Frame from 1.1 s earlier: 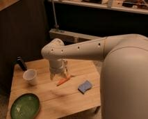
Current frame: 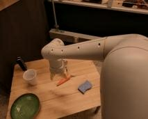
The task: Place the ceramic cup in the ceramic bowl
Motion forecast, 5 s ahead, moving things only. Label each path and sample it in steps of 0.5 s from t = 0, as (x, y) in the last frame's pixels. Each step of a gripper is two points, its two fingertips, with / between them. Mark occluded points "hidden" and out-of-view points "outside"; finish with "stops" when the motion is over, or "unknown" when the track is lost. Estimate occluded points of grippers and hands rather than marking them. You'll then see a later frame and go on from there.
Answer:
robot's right gripper: (52, 78)/(66, 76) (52, 78)/(66, 76) (52, 78)/(66, 76) (52, 78)/(66, 76) (51, 75)/(66, 74) (42, 65)/(56, 62) (35, 63)/(49, 61) (30, 69)/(44, 66) (25, 74)/(39, 70) (28, 73)/(41, 69) (29, 77)/(42, 73)

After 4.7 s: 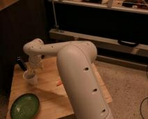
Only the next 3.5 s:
white cup: (30, 77) (30, 78) (31, 77) (28, 81) (25, 93) (25, 100) (25, 102) (25, 103)
robot's right gripper: (29, 73)/(42, 70) (30, 81)/(39, 77) (35, 78)/(37, 77) (36, 76)/(37, 76) (30, 91)/(32, 90) (28, 99)/(36, 90) (25, 103)/(37, 89) (25, 101)/(37, 87)

